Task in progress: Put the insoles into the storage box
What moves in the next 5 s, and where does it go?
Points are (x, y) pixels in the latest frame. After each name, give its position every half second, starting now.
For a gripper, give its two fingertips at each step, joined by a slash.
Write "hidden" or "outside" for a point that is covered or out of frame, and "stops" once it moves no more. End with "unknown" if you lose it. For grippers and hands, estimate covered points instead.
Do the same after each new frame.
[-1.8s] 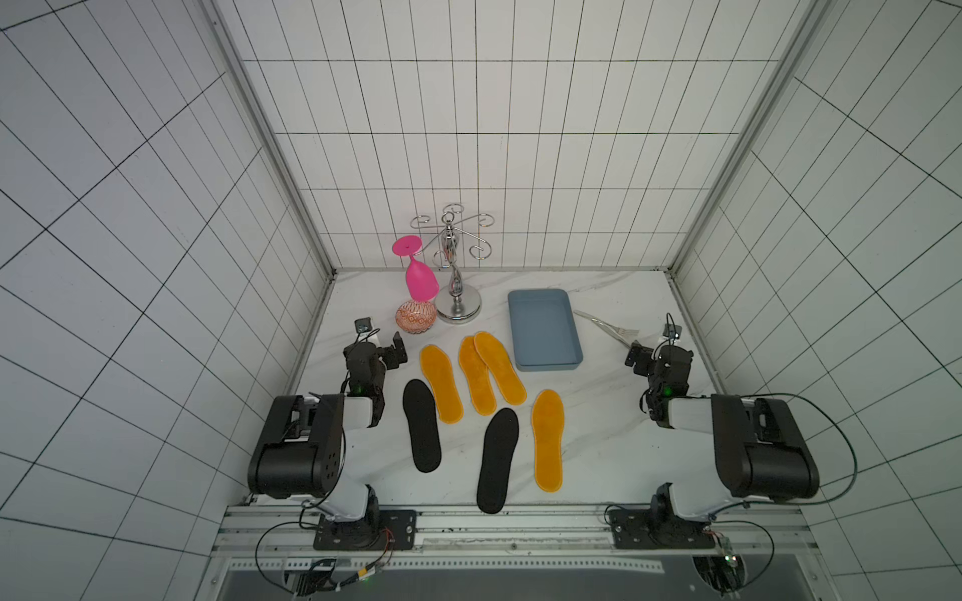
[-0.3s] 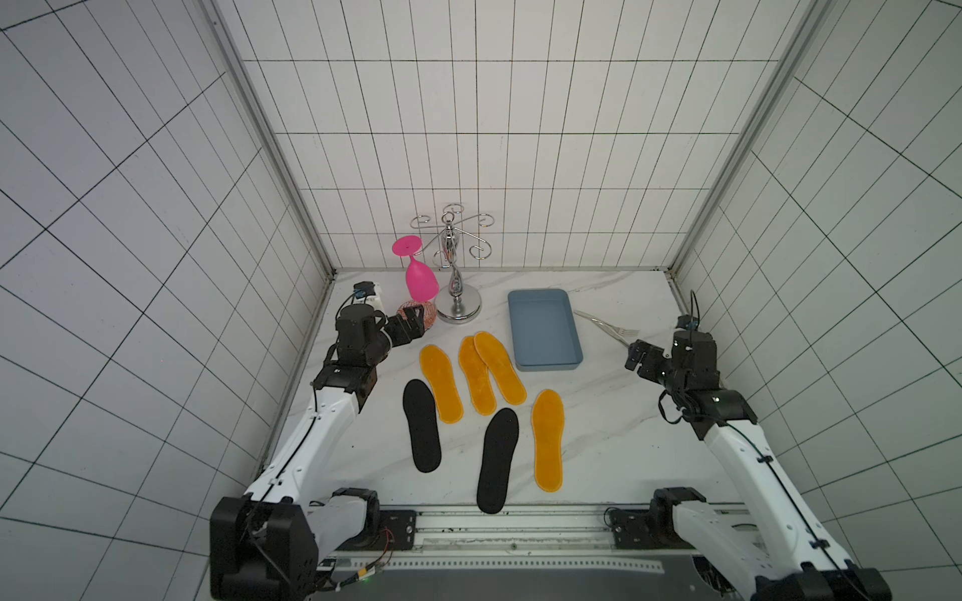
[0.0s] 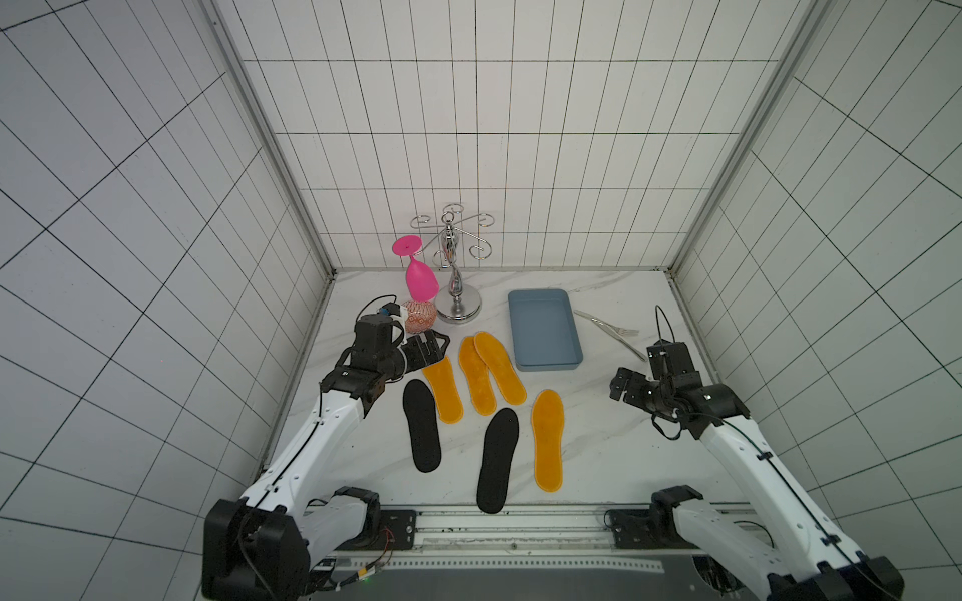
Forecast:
orange insole: (549, 439) (549, 439) (549, 439) (551, 433) (554, 427) (551, 399) (547, 385) (549, 381) (539, 343) (532, 332) (528, 331)
robot's left gripper: (417, 350)/(446, 338) (435, 375)/(460, 360) (441, 379)/(466, 364) (440, 385)/(465, 370) (442, 392)/(467, 377) (497, 389)/(519, 380) (529, 381)/(543, 376) (541, 376)/(542, 376) (533, 338)/(534, 337) (532, 316)/(532, 315) (526, 326)/(526, 326)
robot's right gripper: (612, 382)/(652, 398) (597, 412)/(629, 424) (557, 421)/(580, 427) (550, 418)/(562, 421) (558, 414)/(559, 414) (564, 383)/(565, 384) (556, 368)/(557, 369) (558, 366)/(560, 367) (577, 352)/(596, 363) (584, 350)/(607, 361) (582, 355)/(605, 365)

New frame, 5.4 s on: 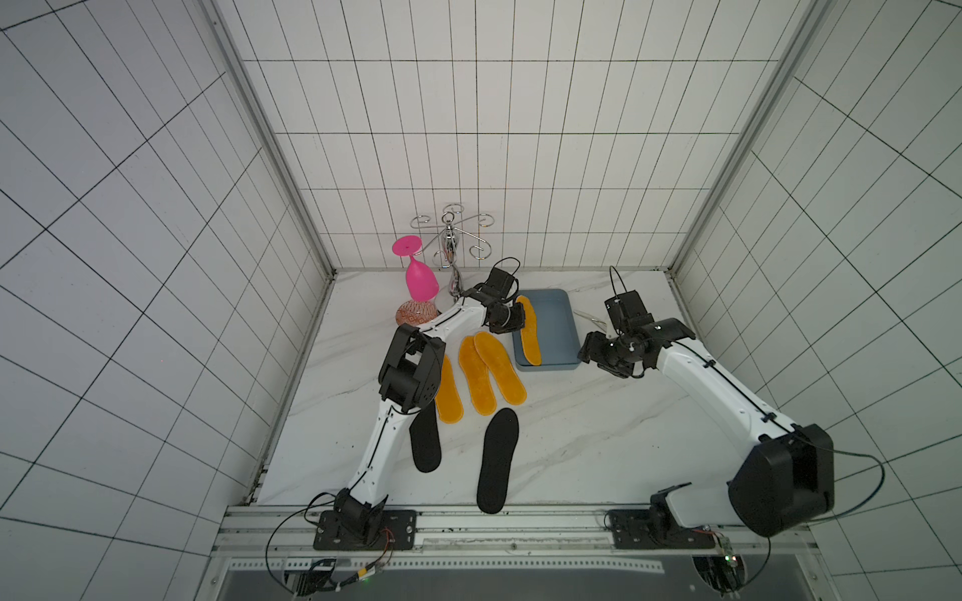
robot's left gripper: (523, 327)/(526, 326) (519, 328)/(527, 327) (517, 325)/(528, 323) (519, 315)/(532, 314) (492, 350)/(512, 348) (461, 353)/(484, 346) (455, 359)/(478, 352) (454, 364)/(477, 356) (470, 367)/(486, 359) (478, 358)/(490, 352) (478, 357)/(489, 352)
robot's right gripper: (579, 356)/(603, 366) (577, 351)/(601, 362) (572, 345)/(594, 354) (555, 332)/(573, 340) (542, 333)/(559, 340) (527, 338)/(544, 344) (521, 338)/(537, 344) (522, 328)/(539, 335) (538, 325)/(557, 331) (547, 326)/(568, 332) (548, 325)/(569, 332)

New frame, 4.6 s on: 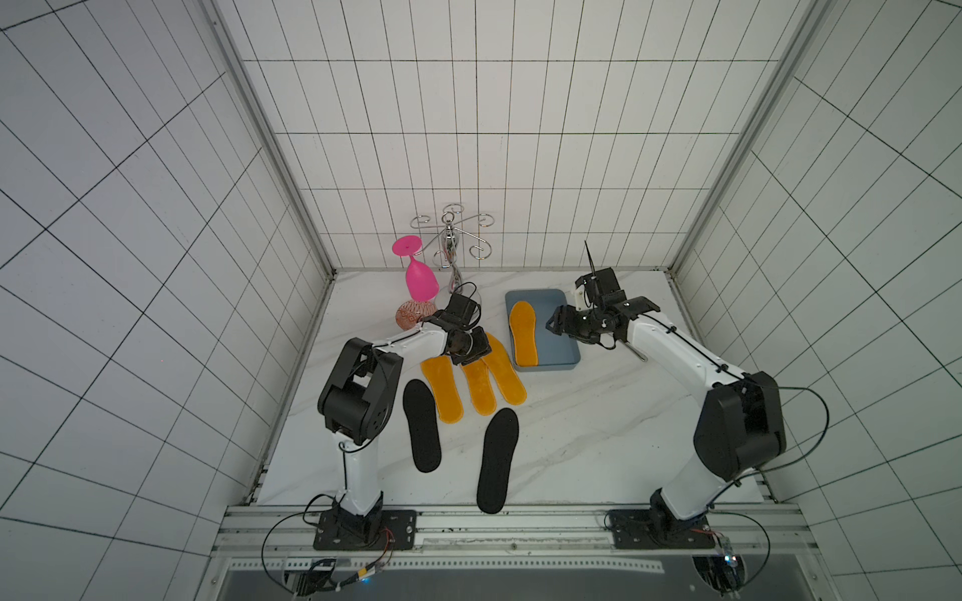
orange insole: (499, 367) (500, 367) (501, 367) (501, 367) (500, 369) (497, 370) (493, 371) (493, 371) (493, 370) (496, 359) (507, 348)
robot's left gripper: (479, 356)/(491, 350) (478, 356)/(489, 352) (478, 355)/(487, 351) (483, 347)/(493, 344) (482, 352)/(493, 349) (471, 351)/(484, 350) (469, 354)/(482, 352) (475, 353)/(477, 352) (476, 351)/(477, 351) (478, 338)/(479, 338) (492, 324)/(493, 324)
robot's right gripper: (547, 326)/(568, 332) (548, 325)/(569, 332) (549, 325)/(570, 332) (551, 327)/(572, 334) (554, 326)/(574, 334) (555, 326)/(574, 335) (554, 327)/(574, 336) (554, 327)/(573, 336) (554, 327)/(573, 336) (553, 328)/(572, 336) (535, 332)/(549, 338)

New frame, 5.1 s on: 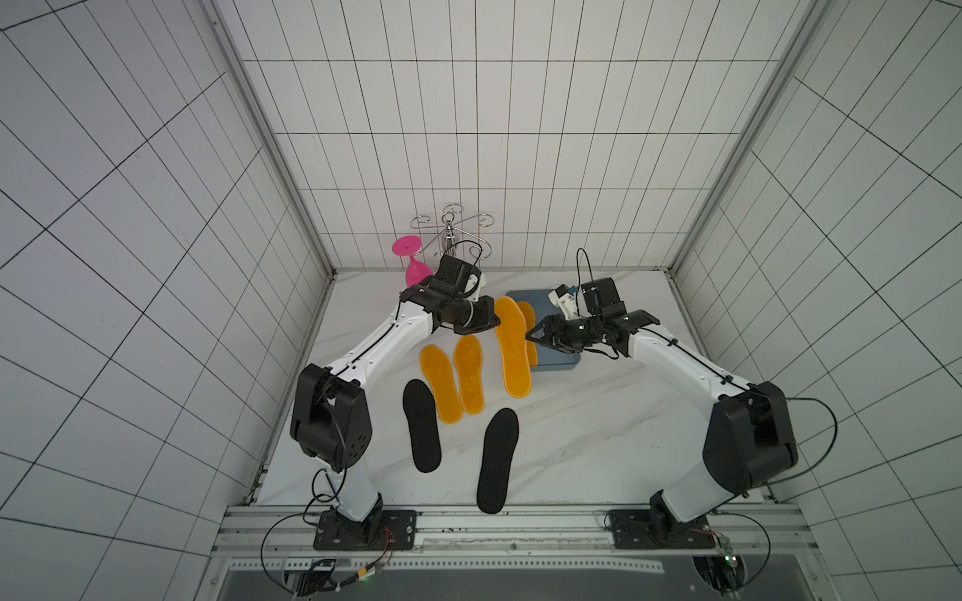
orange insole: (514, 346) (522, 344) (529, 349) (545, 331) (555, 320) (553, 325) stops
robot's left gripper: (499, 323)/(500, 323) (507, 322)/(508, 321) (490, 318)/(514, 312) (494, 317)/(520, 312) (506, 322)/(531, 317) (498, 324)/(523, 317) (495, 324)/(519, 316) (491, 325)/(515, 318) (483, 329)/(508, 323) (449, 340)/(477, 333) (437, 362)/(463, 352)
robot's right gripper: (527, 336)/(539, 342) (524, 341)/(527, 343) (534, 346)/(535, 347) (548, 329)/(549, 330) (560, 316)/(562, 317) (556, 323)/(557, 323) (559, 327)/(562, 328) (555, 325)/(564, 327) (557, 320)/(570, 322) (555, 290)/(575, 293) (560, 318)/(591, 320)

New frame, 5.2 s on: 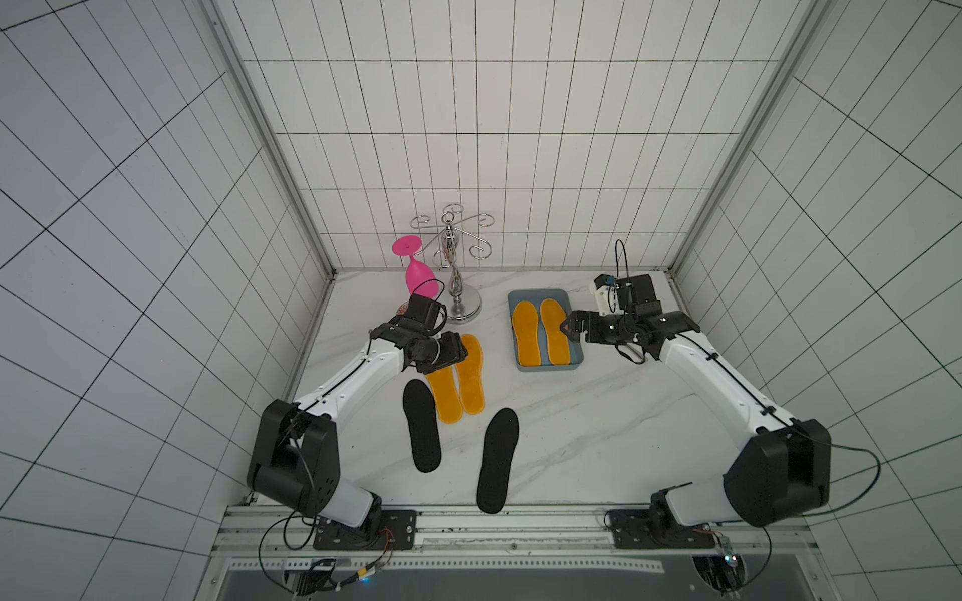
orange insole: (469, 374) (469, 374) (471, 374) (475, 370) (476, 359) (486, 349) (493, 350) (501, 347) (512, 341) (526, 328) (535, 316)
robot's left gripper: (446, 362)/(467, 354) (456, 374)/(472, 369) (457, 376)/(471, 373) (467, 374)/(468, 374) (468, 362)/(469, 361) (479, 349)/(480, 349) (486, 352)/(487, 352) (488, 351)/(488, 351) (473, 350)/(498, 345) (461, 333)/(493, 326) (459, 332)/(489, 323)
robot's right gripper: (560, 328)/(592, 330) (546, 340)/(578, 340) (546, 339)/(577, 341) (545, 340)/(576, 343) (535, 343)/(561, 350) (515, 339)/(527, 344) (504, 345)/(509, 348) (499, 341)/(502, 344) (504, 343)/(505, 343) (533, 318)/(534, 319) (540, 311)/(541, 312)

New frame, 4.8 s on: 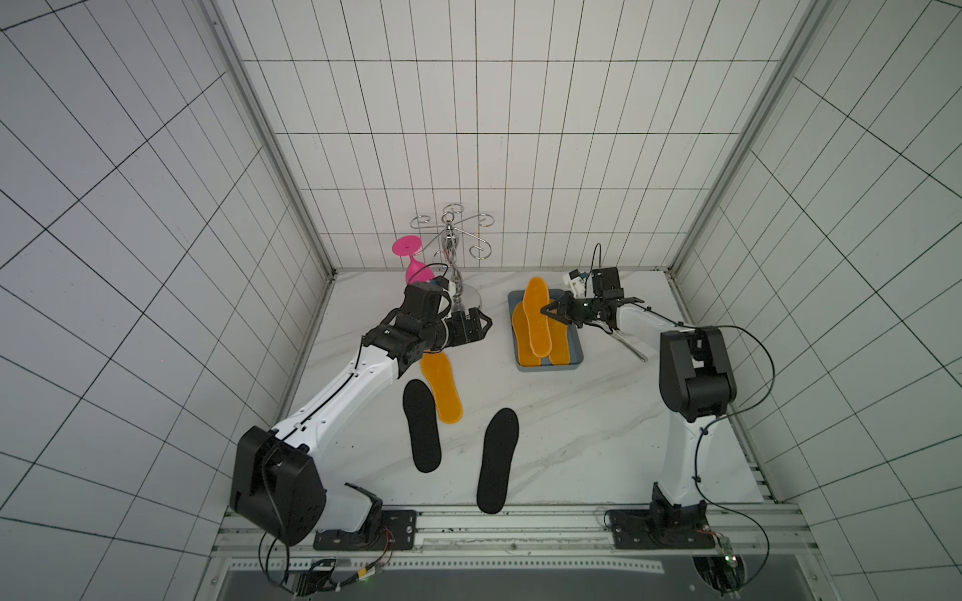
orange insole: (538, 316) (531, 317) (529, 320) (528, 326) (526, 331) stops
robot's left gripper: (460, 331)/(490, 322) (458, 334)/(488, 325) (460, 333)/(490, 324) (460, 335)/(490, 325) (459, 336)/(489, 326) (458, 337)/(488, 328) (455, 340)/(486, 332) (451, 341)/(482, 333) (450, 342)/(480, 334) (448, 342)/(479, 334) (427, 356)/(454, 344)
robot's right gripper: (541, 310)/(542, 311) (537, 312)/(537, 312) (534, 316)/(534, 317) (533, 320)/(533, 321) (531, 326)/(531, 327) (530, 327)/(535, 332) (532, 324)/(543, 333) (537, 328)/(550, 336) (532, 323)/(545, 330) (529, 326)/(542, 333) (541, 305)/(558, 312)

